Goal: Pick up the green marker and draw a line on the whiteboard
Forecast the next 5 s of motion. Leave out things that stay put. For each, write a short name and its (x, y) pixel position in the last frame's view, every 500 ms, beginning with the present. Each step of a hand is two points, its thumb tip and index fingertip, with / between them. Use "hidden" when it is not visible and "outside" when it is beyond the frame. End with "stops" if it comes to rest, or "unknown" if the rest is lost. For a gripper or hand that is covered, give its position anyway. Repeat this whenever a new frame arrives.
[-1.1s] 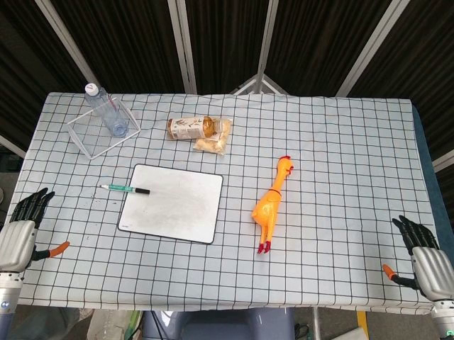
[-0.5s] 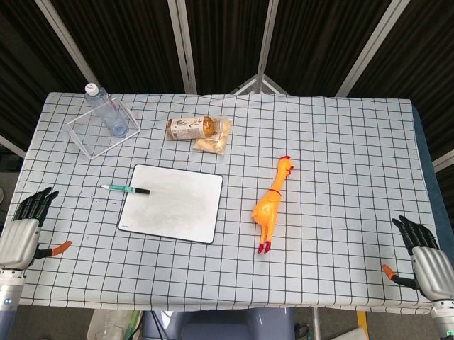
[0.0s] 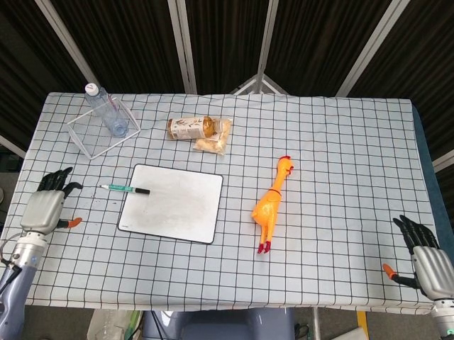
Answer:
green marker with black cap: (125, 188) (125, 188) (125, 188) (125, 188) (125, 188) (131, 186) (153, 180) (180, 185) (189, 192) stops
left robot hand: (81, 220)/(82, 187) (97, 199)/(100, 180) (112, 193)/(114, 179) (120, 193)/(122, 183) (126, 192)/(128, 184) (132, 190)/(133, 183) (155, 184)/(155, 177) (181, 189)/(180, 182) (190, 195)/(189, 188) stops

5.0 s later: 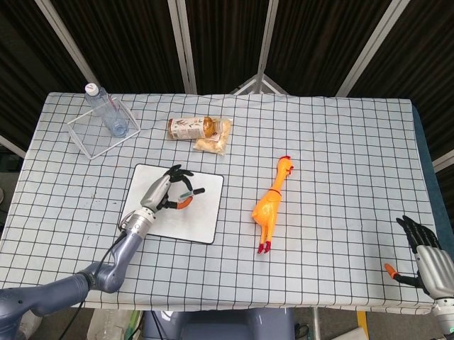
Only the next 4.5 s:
green marker with black cap: (191, 193) (179, 182) (176, 175) (192, 184) (200, 189) (195, 191) (179, 196) (157, 191) (142, 179) (128, 189)
left robot hand: (192, 197)/(191, 191) (179, 186)/(179, 179) (177, 178)/(176, 171) (193, 188)/(192, 181) (201, 192)/(199, 185) (196, 194)/(194, 188) (180, 199)/(178, 192) (158, 195)/(156, 187) (143, 184)/(140, 176) (128, 194)/(129, 186)

